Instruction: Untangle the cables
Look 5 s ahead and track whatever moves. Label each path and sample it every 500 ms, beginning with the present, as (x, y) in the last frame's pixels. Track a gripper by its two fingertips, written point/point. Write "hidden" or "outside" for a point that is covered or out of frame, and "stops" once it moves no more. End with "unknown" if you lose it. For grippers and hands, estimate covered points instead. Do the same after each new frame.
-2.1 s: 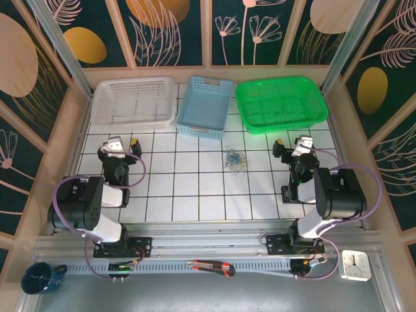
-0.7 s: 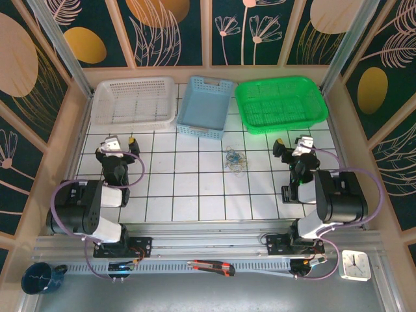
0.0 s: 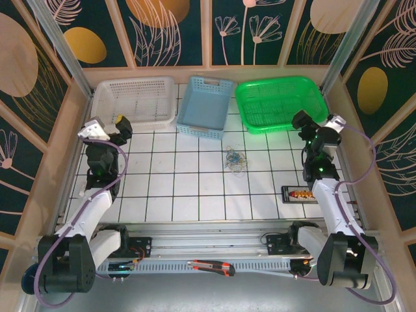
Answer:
white cable: (237, 162) (237, 162) (237, 162) (225, 172) (220, 176) (215, 179) (212, 181) (212, 181) (212, 179) (211, 176) (210, 173)
yellow cable: (238, 162) (238, 162) (238, 162) (225, 170) (220, 173) (215, 176) (213, 177) (213, 177) (212, 176) (211, 173) (210, 170)
blue cable: (233, 158) (233, 158) (233, 158) (220, 166) (215, 168) (209, 171) (206, 172) (206, 172) (206, 171) (208, 167) (209, 163)
yellow cable: (237, 164) (237, 164) (237, 164) (224, 172) (219, 175) (215, 177) (212, 179) (212, 179) (211, 177) (210, 174) (209, 171)
robot's left gripper: (96, 125)/(119, 116) (125, 127)/(145, 121) (153, 143)/(171, 137) (153, 143)/(171, 138) (155, 139)/(172, 134) (157, 140)/(174, 135) (157, 145)/(174, 139) (156, 145)/(173, 139) (156, 147)/(173, 141) (156, 148)/(172, 142) (159, 150)/(176, 144)
robot's right gripper: (303, 113)/(321, 126) (257, 135)/(273, 142) (235, 150)/(251, 156) (215, 156)/(231, 159) (206, 152)/(222, 154) (209, 155)/(217, 153) (197, 154)/(206, 150) (195, 161)/(203, 156) (197, 160)/(202, 157) (200, 155)/(200, 155) (207, 145)/(207, 145)

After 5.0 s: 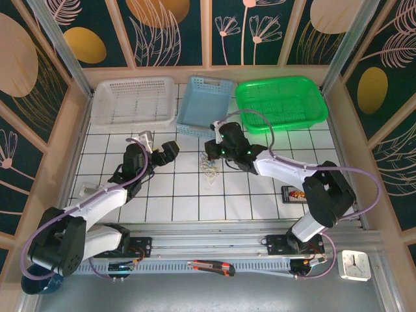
white cable: (210, 173) (220, 177) stops
yellow cable: (210, 170) (223, 175) (221, 175) stops
blue cable: (209, 163) (222, 168) (218, 168) stops
yellow cable: (209, 171) (222, 176) (220, 175) stops
robot's left gripper: (159, 150)/(176, 144) (161, 152)/(177, 146) (163, 151)/(179, 145) (172, 153)/(188, 149) (183, 157)/(199, 154) (182, 156)/(199, 153) stops
robot's right gripper: (207, 145)/(207, 145) (217, 152)/(218, 152) (217, 153)/(225, 153) (229, 166)/(235, 167) (224, 181)/(232, 182) (216, 169)/(225, 171) (224, 165)/(231, 166) (231, 172)/(235, 173) (228, 173)/(231, 174) (227, 173)/(230, 174) (228, 173)/(228, 173)

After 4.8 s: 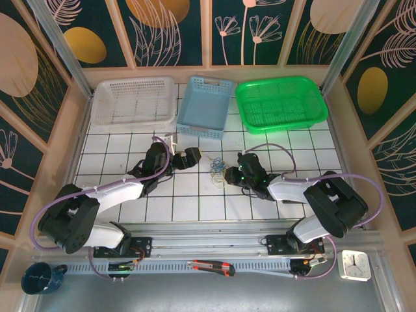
white cable: (219, 177) (218, 175) (215, 163) (213, 159) (211, 156) (209, 142) (217, 131) (216, 132) (197, 137) (194, 127) (220, 93)
yellow cable: (219, 174) (219, 172) (215, 168) (213, 167) (211, 166) (208, 166) (218, 162) (217, 156) (202, 167) (195, 174) (192, 180)
blue cable: (218, 166) (218, 165) (217, 162) (215, 162) (213, 162) (210, 163) (219, 160) (219, 161) (203, 172) (200, 179) (198, 182)
yellow cable: (218, 174) (218, 172) (214, 169) (212, 168) (210, 168) (207, 169) (217, 165) (216, 158) (201, 170) (194, 177) (191, 183)
robot's left gripper: (182, 154)/(199, 151) (182, 154)/(199, 151) (182, 149)/(199, 150) (187, 147)/(203, 153) (194, 145)/(209, 151) (198, 156)/(205, 158) (196, 160)/(203, 162) (192, 152)/(205, 157) (198, 145)/(210, 151) (199, 160)/(205, 162) (197, 166)/(203, 168)
robot's right gripper: (227, 174)/(229, 174) (228, 169)/(228, 169) (220, 146)/(220, 146) (210, 139)/(210, 139) (204, 140)/(204, 140) (204, 107)/(204, 107) (227, 79)/(227, 79) (218, 90)/(218, 90) (197, 94)/(197, 94) (195, 75)/(195, 75) (226, 32)/(226, 32)

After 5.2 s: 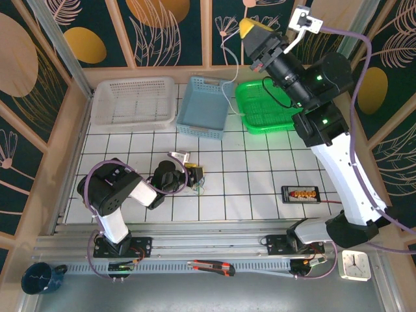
white cable: (231, 79) (243, 83) (262, 81) (251, 105) (251, 109) stops
robot's left gripper: (196, 166)/(203, 168) (196, 150)/(211, 156) (191, 139)/(207, 143) (188, 137)/(205, 140) (187, 141)/(204, 143) (186, 148)/(203, 150) (180, 158)/(197, 156) (165, 153)/(182, 148) (172, 150)/(189, 145) (173, 150)/(190, 144) (175, 147)/(192, 143)
robot's right gripper: (243, 23)/(243, 23) (279, 18)/(279, 18) (280, 39)/(280, 39) (262, 86)/(267, 89) (269, 69)/(279, 75) (240, 112)/(250, 115) (213, 156)/(223, 156) (208, 178)/(216, 178) (199, 189)/(208, 188) (202, 185)/(210, 184) (219, 168)/(227, 168)

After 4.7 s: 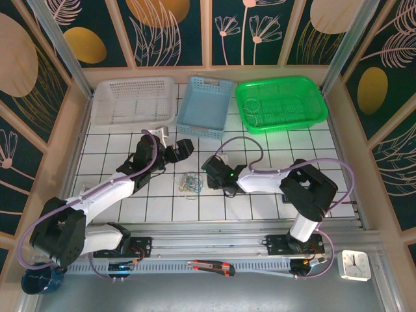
yellow cable: (190, 185) (190, 185) (190, 185) (190, 185) (190, 185) (191, 184) (197, 176) (207, 166) (210, 168) (214, 169) (219, 157)
blue cable: (194, 184) (194, 184) (194, 184) (194, 184) (193, 184) (194, 183) (199, 178) (206, 173) (209, 175) (212, 177) (212, 174)
yellow cable: (187, 187) (187, 187) (187, 187) (187, 187) (187, 187) (187, 186) (193, 178) (202, 169) (204, 170) (207, 171) (210, 165)
robot's left gripper: (174, 148)/(191, 143) (175, 151)/(193, 147) (174, 167)/(190, 162) (175, 165)/(190, 160) (175, 165)/(190, 159) (174, 163)/(189, 157) (174, 162)/(189, 157) (175, 164)/(191, 160) (182, 164)/(199, 163) (198, 164)/(216, 165) (199, 166)/(217, 168)
robot's right gripper: (212, 179)/(220, 178) (215, 170)/(222, 169) (205, 174)/(212, 173) (203, 176)/(209, 174) (201, 181)/(207, 179) (200, 177)/(201, 176) (206, 165)/(206, 165) (217, 164)/(217, 164) (224, 170)/(224, 170) (224, 169)/(224, 169) (227, 155)/(227, 155)

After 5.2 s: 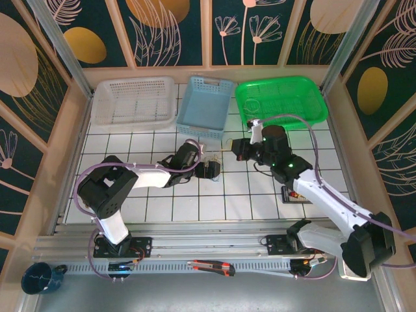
yellow cable: (221, 152) (221, 153) (220, 155) (219, 157) (213, 158) (217, 135) (217, 114) (226, 113) (229, 112) (227, 113) (216, 119)
blue cable: (213, 173) (214, 172) (215, 171) (217, 169) (208, 171) (205, 175) (206, 177) (207, 181) stops
yellow cable: (212, 163) (216, 165) (221, 168) (226, 170) (219, 174) (216, 175) (216, 177) (216, 181) stops
robot's left gripper: (199, 166)/(217, 168) (197, 166)/(216, 168) (198, 159)/(216, 163) (208, 150)/(224, 159) (212, 151)/(226, 159) (213, 163)/(219, 166) (209, 168)/(218, 172) (206, 155)/(221, 162) (196, 148)/(213, 153) (192, 135)/(203, 132) (202, 120)/(207, 117)
robot's right gripper: (231, 143)/(231, 143) (242, 136)/(242, 136) (240, 138)/(240, 138) (228, 142)/(228, 142) (217, 145)/(217, 145) (224, 117)/(224, 117) (236, 91)/(236, 91) (245, 103)/(245, 103) (249, 102)/(249, 102) (246, 105)/(246, 105) (235, 109)/(235, 109)

